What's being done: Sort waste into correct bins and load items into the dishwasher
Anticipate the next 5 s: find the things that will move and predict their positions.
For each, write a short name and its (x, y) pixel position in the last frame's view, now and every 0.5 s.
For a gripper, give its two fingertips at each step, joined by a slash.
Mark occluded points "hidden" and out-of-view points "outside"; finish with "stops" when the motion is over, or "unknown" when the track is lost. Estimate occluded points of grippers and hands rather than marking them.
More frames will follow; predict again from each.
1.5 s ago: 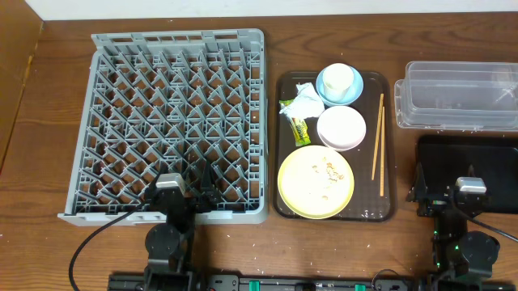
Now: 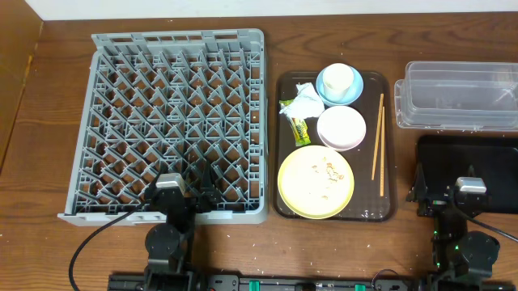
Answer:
left gripper: (161, 163)/(207, 163) (161, 163)/(207, 163) (161, 163)/(207, 163) (162, 161)/(208, 162) (168, 152)/(212, 155) (186, 138)/(220, 147) (226, 117)/(234, 139) (242, 95)/(241, 121) (287, 78)/(283, 103) (298, 80)/(291, 100) (308, 88)/(299, 108)

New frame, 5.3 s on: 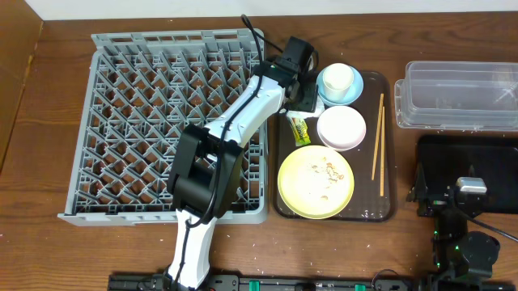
crumpled white napkin: (303, 103) (306, 104) (308, 105) (311, 88) (338, 76) (386, 70) (415, 81) (415, 120) (414, 136) stops
left gripper: (311, 90)/(302, 111) (308, 100)/(303, 112) (307, 104)/(304, 111) (310, 81)/(308, 88) (335, 71)/(334, 78) (379, 71)/(380, 78) (411, 77)/(408, 88) (424, 93)/(412, 115) (410, 86)/(395, 111) (318, 60)/(311, 86) (194, 49)/(200, 75)

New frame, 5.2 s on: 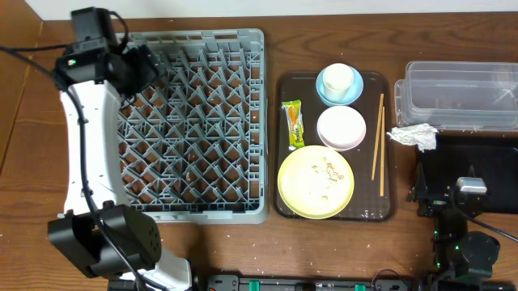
crumpled white napkin: (414, 136) (414, 136) (414, 136) (414, 136) (414, 136) (414, 136) (412, 134) (418, 104) (447, 68) (447, 91) (447, 96)
right gripper: (420, 164)/(471, 166) (423, 150)/(481, 143) (432, 123)/(491, 109) (424, 135)/(452, 115) (419, 145)/(422, 119) (421, 142)/(423, 123) (418, 135)/(419, 128) (430, 101)/(432, 93) (461, 65)/(463, 58) (456, 71)/(466, 49) (407, 65)/(404, 42)

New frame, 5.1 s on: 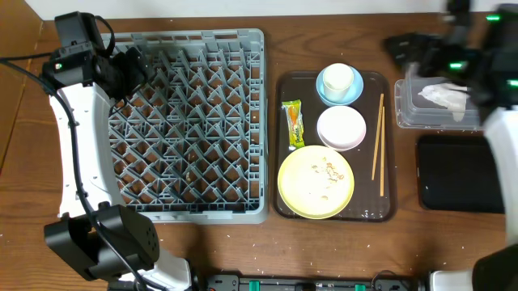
green and yellow snack wrapper: (294, 124) (294, 124) (294, 124) (297, 112) (300, 89) (384, 85) (446, 86) (446, 91) (446, 95) stops
right gripper: (395, 63)/(388, 40) (288, 116)/(286, 93) (288, 127)/(302, 120) (292, 116)/(302, 112) (297, 94)/(304, 90) (386, 83)/(389, 77) (433, 80)/(436, 72) (386, 87)/(391, 75) (339, 94)/(347, 78) (313, 96)/(322, 79) (320, 90)/(327, 77)

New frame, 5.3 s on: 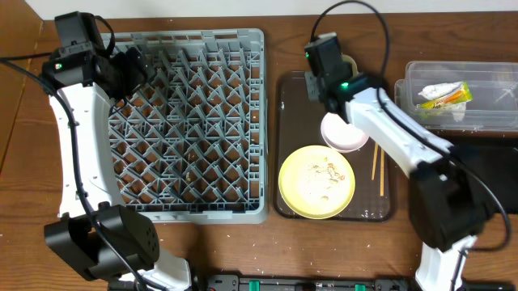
white cup: (342, 70) (262, 45) (217, 93) (185, 131) (169, 158) (161, 165) (170, 137) (170, 130) (175, 116) (166, 96) (169, 103)
left gripper: (138, 52)/(151, 77) (138, 52)/(151, 77) (137, 49)/(150, 74) (120, 57)/(129, 83) (71, 96)/(67, 124) (61, 103)/(55, 132) stops
right gripper: (324, 86)/(330, 76) (257, 54)/(263, 47) (217, 97)/(221, 90) (188, 132)/(189, 126) (172, 159)/(173, 153) (164, 167)/(165, 161) (173, 140)/(175, 133) (172, 133)/(174, 126) (176, 121)/(179, 114) (169, 103)/(172, 96) (172, 108)/(174, 101)

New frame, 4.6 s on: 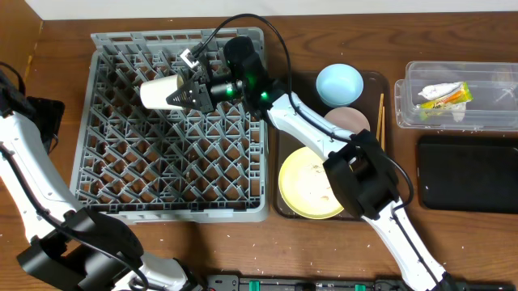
white cup: (163, 93) (171, 105) (172, 103) (187, 105) (202, 107) stops
right gripper: (167, 99)/(169, 93) (173, 110)/(176, 103) (175, 112)/(177, 103) (184, 93)/(187, 84) (193, 73)/(197, 65) (229, 79)/(231, 63) (267, 77)/(266, 52) (261, 80)/(259, 54) stops

